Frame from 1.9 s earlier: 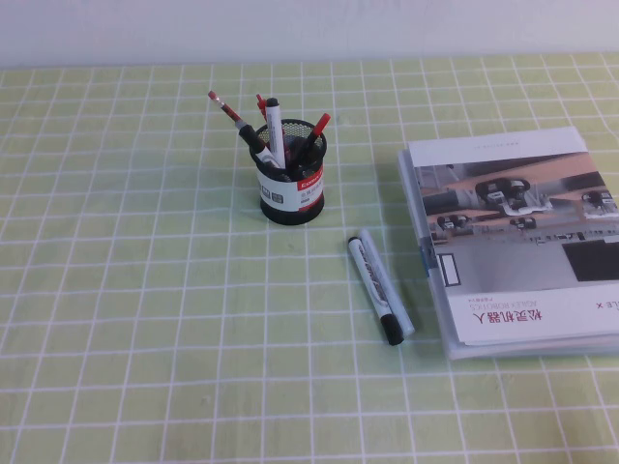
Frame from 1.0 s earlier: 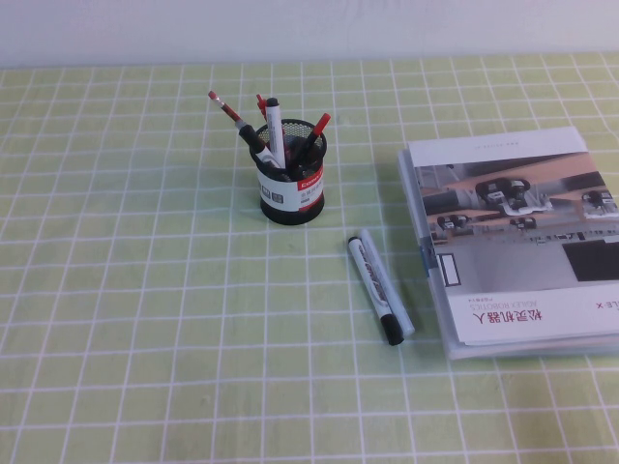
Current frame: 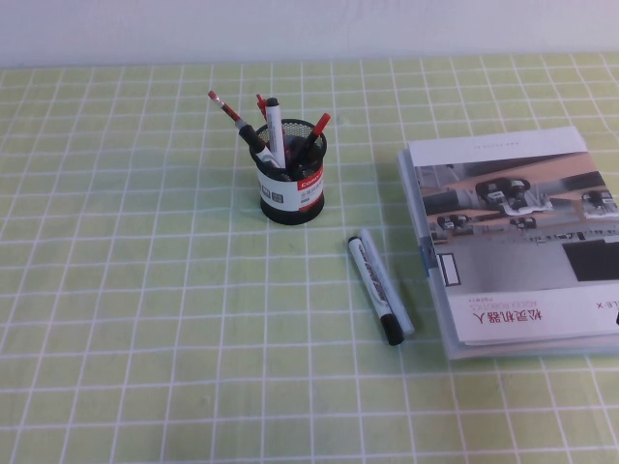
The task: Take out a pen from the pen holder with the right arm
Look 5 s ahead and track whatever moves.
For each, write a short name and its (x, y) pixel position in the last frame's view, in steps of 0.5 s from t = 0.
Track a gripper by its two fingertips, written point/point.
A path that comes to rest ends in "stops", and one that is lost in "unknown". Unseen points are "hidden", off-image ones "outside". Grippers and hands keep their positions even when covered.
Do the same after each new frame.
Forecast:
white marker with black cap: (273, 166) (273, 166) (273, 166) (273, 166) (273, 166) (273, 166) (273, 166) (273, 164) (270, 143) (278, 117) (334, 213)
black robot gripper: outside (449, 284)/(447, 247) (280, 226)/(305, 200) (265, 205)/(290, 180) (242, 162)/(268, 139) (238, 153)/(263, 130) (247, 148)/(263, 134) (247, 144)/(261, 133) (244, 121)/(256, 111) (250, 88)/(263, 78) (305, 172)/(319, 164)

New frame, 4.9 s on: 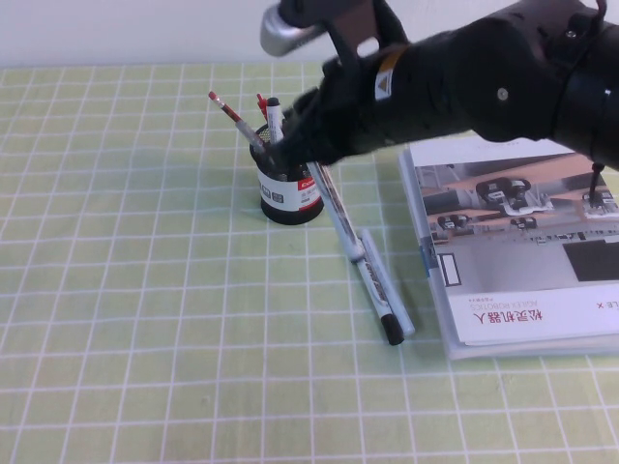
white marker with black cap: (331, 202) (347, 259) (361, 302) (352, 301) (335, 305) stops
black robot gripper: (301, 160)/(315, 153) (321, 217)/(336, 210) (338, 261)/(353, 255) (331, 259)/(360, 249) (372, 249)/(403, 239) (508, 342)/(508, 301) outside outside outside outside outside

